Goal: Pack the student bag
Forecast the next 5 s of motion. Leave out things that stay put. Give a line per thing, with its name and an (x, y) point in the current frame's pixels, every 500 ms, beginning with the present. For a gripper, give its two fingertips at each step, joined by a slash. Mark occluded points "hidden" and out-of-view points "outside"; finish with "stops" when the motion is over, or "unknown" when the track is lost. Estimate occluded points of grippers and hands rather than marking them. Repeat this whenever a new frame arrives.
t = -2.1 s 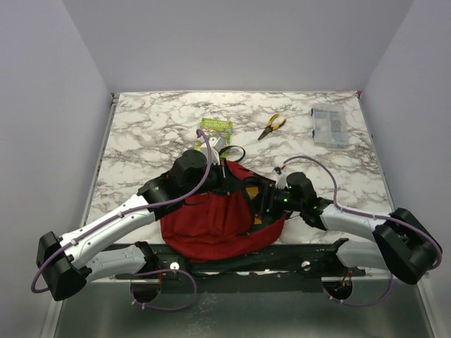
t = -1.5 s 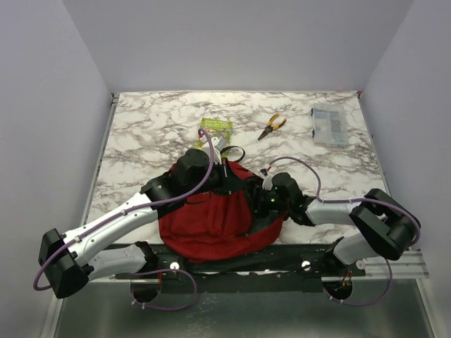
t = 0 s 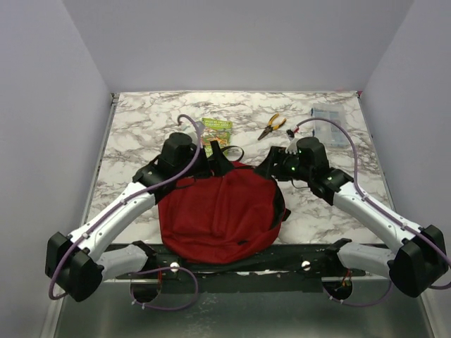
green paperback book: (214, 138) (214, 138) (214, 138) (217, 137) (220, 135) (227, 129) (232, 120) (236, 132) (239, 152) (241, 155) (234, 164)
robot's left gripper: (215, 168)/(234, 167) (180, 144)/(196, 131) (189, 133)/(203, 119) (198, 142)/(209, 126) (205, 135)/(209, 131) (216, 129)/(216, 129) (215, 111)/(215, 111) (222, 131)/(222, 131) (214, 159)/(215, 156) (213, 187)/(218, 187) (211, 188)/(212, 197)
robot's right gripper: (255, 170)/(268, 171) (238, 148)/(252, 148) (223, 137)/(236, 138) (221, 144)/(232, 148) (224, 140)/(234, 145) (235, 142)/(242, 150) (245, 127)/(248, 134) (238, 149)/(240, 153) (236, 170)/(237, 171) (238, 179)/(238, 178) (236, 193)/(234, 193)

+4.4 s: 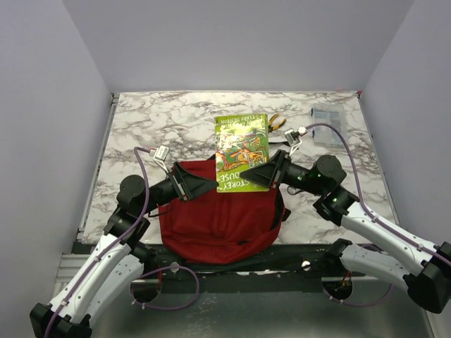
green paperback book: (242, 153) (235, 162) (228, 172) (219, 165) (215, 155) (216, 149) (236, 143) (308, 141) (337, 145) (313, 165) (274, 198)
robot's left gripper: (213, 184)/(218, 182) (211, 189)/(212, 198) (210, 180)/(210, 180) (209, 172)/(209, 171) (196, 160)/(196, 158) (192, 157)/(191, 155) (213, 172)/(215, 166) (256, 196)/(274, 196) (264, 195)/(282, 200) (258, 190)/(258, 190) (242, 181)/(242, 181)
robot's right gripper: (241, 174)/(241, 173) (236, 192)/(234, 192) (234, 195)/(232, 194) (239, 187)/(235, 185) (227, 172)/(221, 176) (212, 162)/(211, 165) (246, 153)/(247, 155) (311, 157)/(316, 159) (335, 165)/(340, 166) (314, 178)/(318, 179) (281, 212)/(285, 213)

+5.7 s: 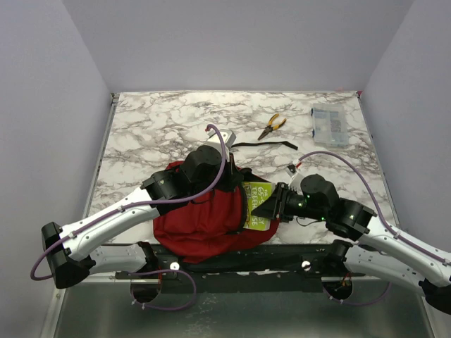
red backpack: (214, 212) (213, 212) (213, 212) (210, 212) (207, 211) (205, 211) (203, 211) (199, 211) stops
green paperback book: (245, 205) hidden (228, 199) (220, 200) (217, 199) (224, 198) (227, 199) (221, 199) (220, 199) hidden hidden
robot's left gripper: (242, 176)/(242, 176) (242, 176)/(242, 176) (242, 179)/(242, 179) (224, 177)/(224, 177) (233, 175)/(233, 175) (236, 181)/(236, 181) (230, 184)/(230, 184) (235, 189)/(235, 189) stops
robot's right gripper: (253, 213)/(256, 213) (233, 204)/(235, 205) (235, 198)/(244, 201) (239, 204)/(240, 205) (226, 202)/(228, 204) (243, 195)/(252, 196) (242, 198)/(255, 200) (235, 199)/(241, 203) (233, 199)/(238, 205) (223, 202)/(227, 207) (235, 194)/(236, 195)

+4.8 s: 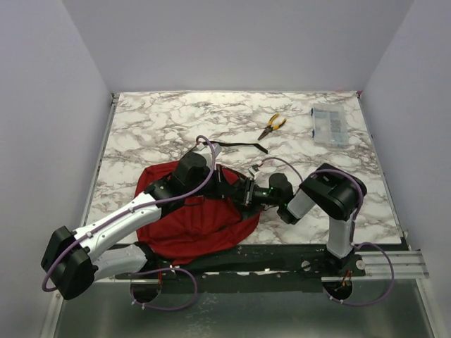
green paperback book: hidden (245, 187) (253, 190) (249, 193) (233, 199) hidden hidden hidden hidden hidden hidden
robot's left gripper: (236, 191)/(236, 191) (234, 179)/(234, 179) (220, 177)/(220, 177) (221, 178)/(221, 178) (233, 180)/(233, 180) (236, 184)/(236, 184) (243, 190)/(243, 190) (239, 189)/(239, 189) (239, 186)/(239, 186) (249, 177)/(249, 177) (224, 174)/(239, 176)
robot's right gripper: (223, 202)/(223, 203) (256, 189)/(256, 190) (269, 193)/(271, 194) (265, 193)/(266, 194) (231, 198)/(232, 199) (217, 196)/(218, 197) (202, 205)/(204, 206) (217, 205)/(227, 204) (248, 202)/(262, 199) (239, 215)/(249, 204) (227, 233)/(234, 223)

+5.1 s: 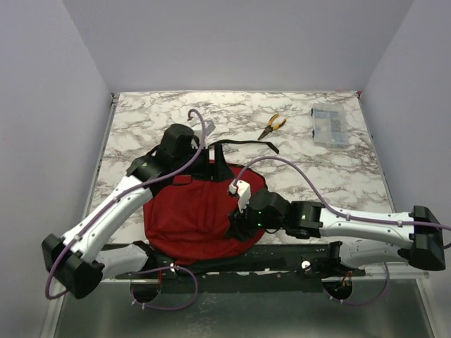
robot's left gripper: (218, 173)/(234, 175) (196, 192)/(213, 194) (186, 197)/(205, 199) (181, 203)/(199, 201) (181, 209)/(195, 201) (198, 219)/(206, 211) (220, 226)/(232, 230) (224, 213)/(234, 221) (214, 199)/(229, 207) (238, 203)/(249, 206) (247, 207)/(252, 207)
robot's right gripper: (226, 233)/(232, 224) (227, 235)/(231, 228) (226, 240)/(230, 233) (227, 235)/(231, 227) (230, 230)/(230, 230) (230, 220)/(230, 220) (242, 215)/(242, 215) (248, 212)/(248, 212) (252, 210)/(252, 210) (250, 213)/(250, 213) (247, 212)/(247, 212)

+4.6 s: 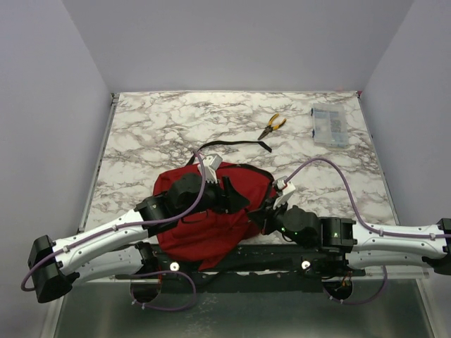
robot's left gripper: (240, 200)/(250, 202) (248, 208)/(252, 208) (249, 209)/(249, 209) (246, 209)/(246, 209) (228, 212)/(241, 217) (234, 219)/(248, 227) (242, 224)/(242, 224) (231, 230)/(231, 230) (218, 231)/(231, 237) (241, 198)/(259, 206) (261, 205)/(265, 207)
robot's right gripper: (248, 212)/(248, 212) (247, 212)/(247, 212) (246, 213)/(246, 213) (240, 217)/(242, 215) (251, 211)/(251, 211) (254, 210)/(254, 210) (263, 200)/(263, 200) (276, 181)/(276, 181) (266, 182)/(266, 182) (264, 186)/(264, 186) (264, 187)/(264, 187)

